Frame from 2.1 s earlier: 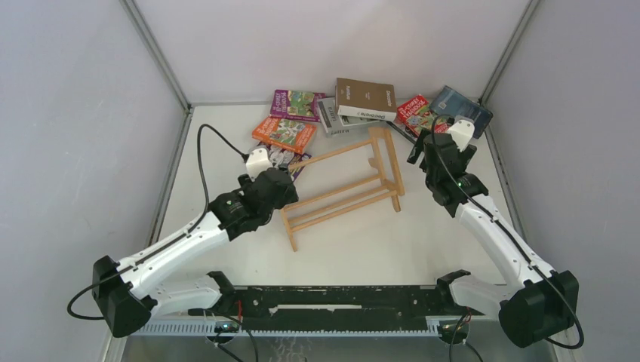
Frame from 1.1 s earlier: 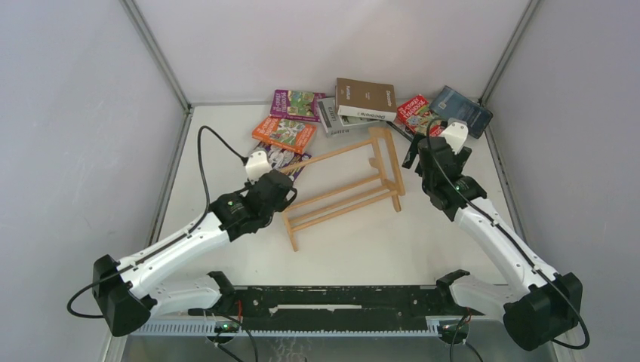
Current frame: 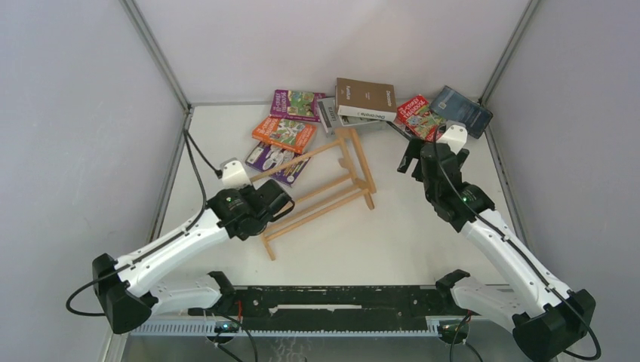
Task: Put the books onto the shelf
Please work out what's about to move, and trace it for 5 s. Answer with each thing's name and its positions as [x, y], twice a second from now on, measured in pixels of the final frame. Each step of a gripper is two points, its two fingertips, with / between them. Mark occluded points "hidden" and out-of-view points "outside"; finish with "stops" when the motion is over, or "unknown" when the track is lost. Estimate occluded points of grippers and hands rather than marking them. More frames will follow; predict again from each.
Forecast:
wooden shelf rack: [312, 192] [285, 174] [261, 155] [227, 139] [219, 136] [213, 140] [207, 143] [199, 145] stops
robot's left gripper: [245, 203]/[246, 202] [225, 201]/[226, 200] [211, 196]/[212, 194] [187, 189]/[188, 187] [182, 185]/[183, 183] [179, 185]/[180, 183] [179, 184]/[180, 182] [169, 185]/[170, 183] [174, 184]/[175, 182] [174, 175]/[176, 167] [174, 176]/[178, 160]
robot's right gripper: [407, 156]/[438, 164] [398, 160]/[429, 165] [393, 159]/[424, 162] [362, 160]/[392, 162] [322, 149]/[348, 152] [299, 134]/[321, 141] [296, 132]/[316, 141] [293, 132]/[312, 142] [293, 138]/[312, 148] [291, 137]/[308, 150] [288, 137]/[303, 150]

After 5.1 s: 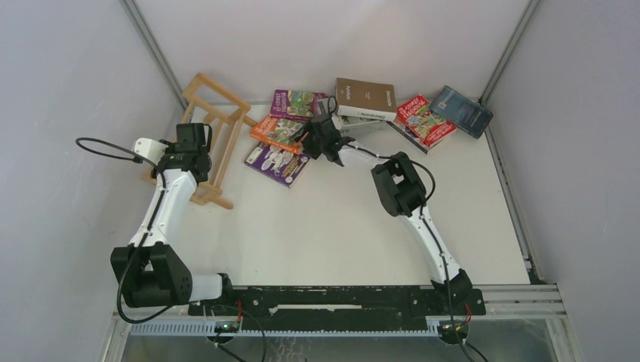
orange book: [281, 133] [285, 138] [295, 148] [303, 156] [304, 155] [303, 156] [299, 167] [294, 170] [291, 170] stops
robot's left gripper: [174, 176]/[178, 160] [175, 174]/[179, 157] [173, 176]/[179, 155] [190, 173]/[200, 152] [218, 176]/[229, 155] [238, 179]/[250, 159] [240, 174]/[251, 153] [250, 169]/[260, 148] [256, 163]/[262, 147] stops
robot's right gripper: [291, 140]/[302, 150] [300, 148]/[302, 150] [312, 159]/[314, 162] [319, 165]/[321, 168] [322, 168]/[324, 170] [321, 164]/[323, 167] [323, 179]/[324, 182] [321, 182]/[321, 185] [316, 182]/[317, 185] [313, 183]/[312, 186] [313, 176]/[312, 179]

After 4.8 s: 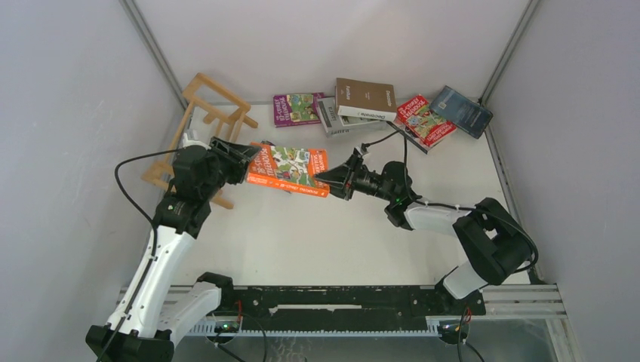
orange book: [287, 169] [286, 167] [285, 165] [266, 159] [244, 147] [223, 147] [208, 149] [203, 154] [201, 160] [194, 165] [187, 169]
robot's left gripper: [257, 158]/[261, 148] [259, 159]/[263, 150] [257, 159]/[258, 154] [235, 156]/[237, 151] [210, 145]/[212, 139] [190, 136]/[193, 130] [173, 137]/[176, 131] [169, 144]/[172, 139] [168, 148]/[171, 143] [164, 159]/[166, 153] [161, 159]/[165, 146]
robot's right gripper: [313, 178]/[312, 181] [312, 173]/[311, 177] [311, 169]/[310, 172] [318, 154]/[317, 162] [320, 153]/[319, 162] [322, 155]/[321, 163] [321, 156]/[321, 165] [295, 147]/[298, 152] [263, 153]/[270, 154] [259, 165]/[267, 166] [261, 168]/[269, 169]

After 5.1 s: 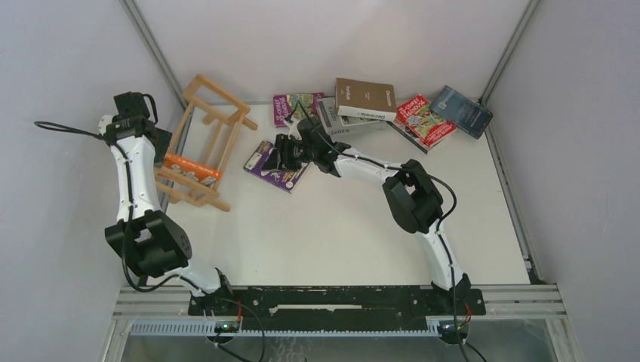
purple book with white drawings: [277, 166] [277, 166] [277, 166] [277, 166] [277, 166] [277, 166] [277, 166] [277, 166] [279, 166] [285, 167] [293, 170]
robot's left gripper: [160, 161]/[165, 147] [154, 158]/[158, 141] [175, 144]/[182, 126] [246, 150]/[259, 138] [274, 162]/[288, 152] [276, 177]/[288, 165] [274, 194]/[286, 182] [274, 195]/[286, 183] [275, 194]/[287, 182] [272, 195]/[284, 182] [267, 194]/[280, 180]
robot's right gripper: [262, 169]/[270, 170] [265, 170]/[274, 171] [285, 168]/[296, 169] [306, 160]/[319, 162] [303, 152]/[317, 153] [305, 156]/[319, 156] [298, 163]/[312, 162] [298, 164]/[308, 162] [306, 163]/[306, 163] [317, 181]/[317, 181] [339, 208]/[339, 208]

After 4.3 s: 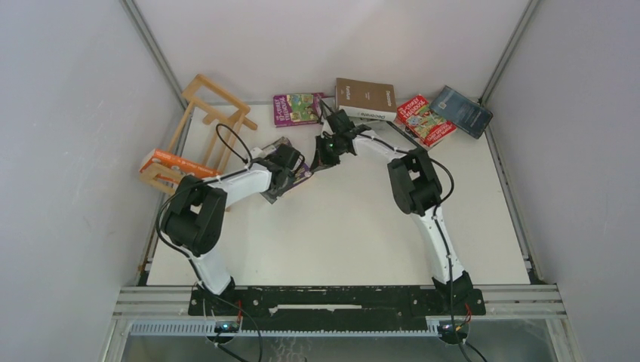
purple book with white drawings: [282, 166] [290, 169] [298, 172] [300, 172] [302, 173] [302, 171] [313, 185] [322, 209] stops
robot's left gripper: [274, 195]/[286, 183] [268, 192]/[281, 178] [266, 193]/[280, 179] [275, 191]/[288, 178] [281, 188]/[293, 177] [284, 186]/[294, 177] [293, 200]/[305, 191] [295, 200]/[311, 190] [269, 119]/[281, 103] [266, 119]/[275, 104] [275, 123]/[286, 105]
robot's right gripper: [312, 171]/[312, 171] [332, 202]/[332, 202] [331, 190]/[340, 190] [316, 170]/[326, 171] [310, 177]/[321, 177] [317, 179]/[319, 179] [330, 197]/[330, 197] [338, 219]/[347, 220] [347, 185]/[360, 187] [350, 159]/[363, 162] [351, 152]/[363, 156]

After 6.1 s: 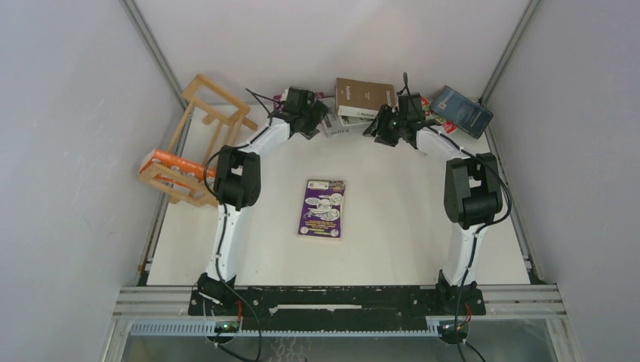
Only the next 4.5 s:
robot's left gripper: [320, 130]/[332, 112] [322, 132]/[332, 115] [326, 132]/[334, 116] [330, 129]/[335, 115] [333, 127]/[337, 115] [333, 127]/[337, 117] [333, 125]/[336, 115] [331, 123]/[334, 114] stops
robot's right gripper: [365, 133]/[376, 139] [364, 133]/[375, 138] [363, 130]/[373, 136] [379, 116]/[388, 125] [384, 113]/[393, 125] [383, 106]/[395, 122] [386, 103]/[400, 119] [388, 88]/[403, 102] [386, 96]/[400, 110] [385, 104]/[391, 110]

